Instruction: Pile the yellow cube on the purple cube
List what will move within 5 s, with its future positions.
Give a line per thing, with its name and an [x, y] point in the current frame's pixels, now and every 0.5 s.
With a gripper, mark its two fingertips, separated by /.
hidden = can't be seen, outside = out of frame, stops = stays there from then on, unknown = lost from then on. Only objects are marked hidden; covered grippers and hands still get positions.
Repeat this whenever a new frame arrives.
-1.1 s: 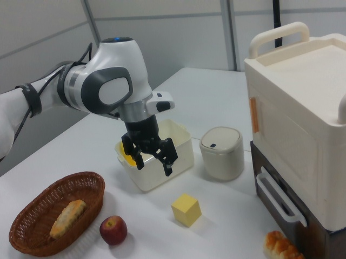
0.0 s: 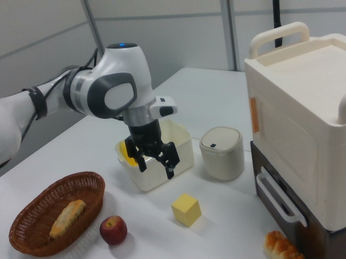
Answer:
yellow cube: [187, 210] [187, 210] [186, 209] [181, 193] hidden hidden hidden hidden hidden hidden hidden
gripper: [171, 177]/[146, 171] [189, 190]/[167, 182] [193, 210]/[173, 201] [188, 196]/[175, 191] [199, 193]/[184, 186] outside/[189, 248] outside outside [236, 257]/[197, 243] [190, 188]/[159, 184] [165, 175]/[136, 170]

